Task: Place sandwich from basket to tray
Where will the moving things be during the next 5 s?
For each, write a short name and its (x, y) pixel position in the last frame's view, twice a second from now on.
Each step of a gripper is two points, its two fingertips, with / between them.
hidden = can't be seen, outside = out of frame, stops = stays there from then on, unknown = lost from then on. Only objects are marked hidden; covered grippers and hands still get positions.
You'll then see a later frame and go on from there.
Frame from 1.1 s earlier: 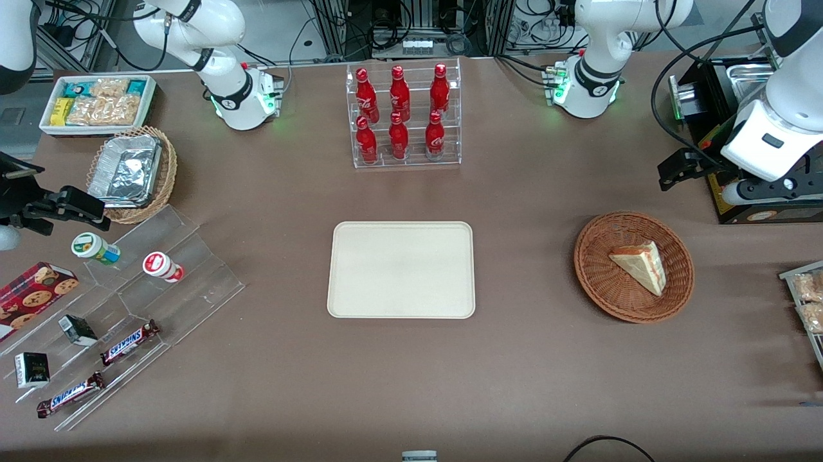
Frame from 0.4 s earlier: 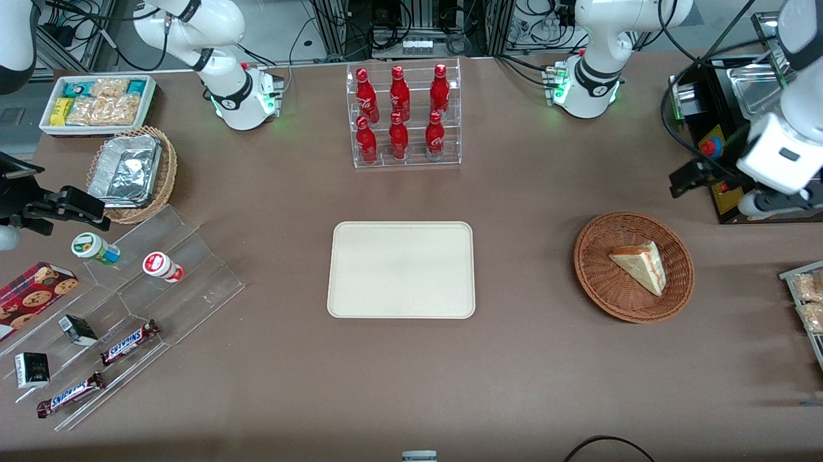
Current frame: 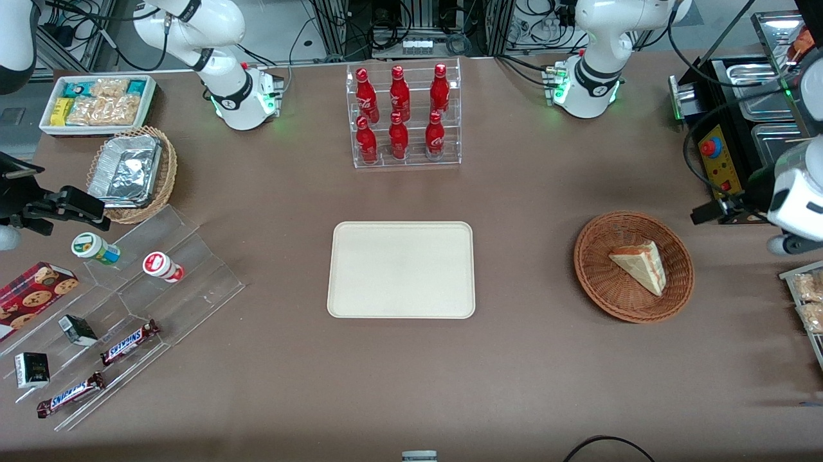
triangular sandwich: (642, 266) (642, 266) (642, 266) (642, 266) (641, 265) (604, 265) (539, 266) (487, 262) (444, 254) stops
gripper: (695, 219)/(740, 205) (678, 264)/(710, 240) (653, 276)/(676, 250) (633, 274)/(653, 249) (637, 268)/(644, 259) (612, 260)/(621, 253) (536, 252)/(547, 249) (446, 244)/(456, 243) (441, 242)/(450, 242) (439, 248)/(451, 248) (433, 251)/(455, 250)

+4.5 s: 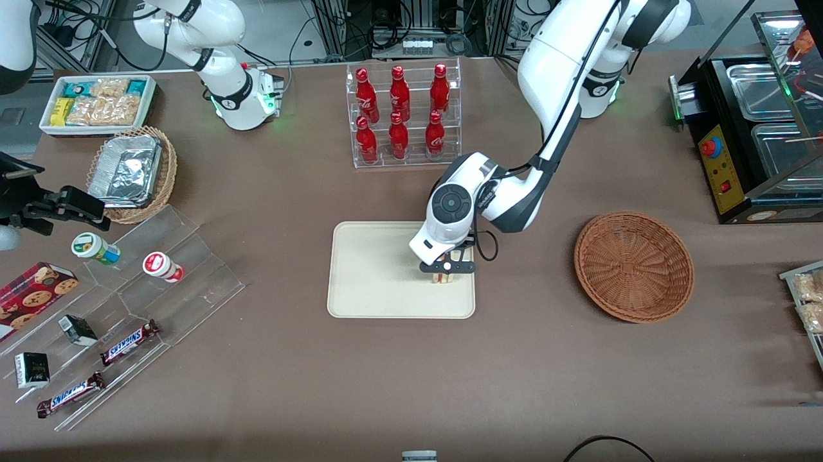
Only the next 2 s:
gripper: (439, 248)/(451, 248) (433, 251)/(455, 250) (443, 251)/(481, 247) (546, 245)/(590, 233) (642, 213)/(690, 204)

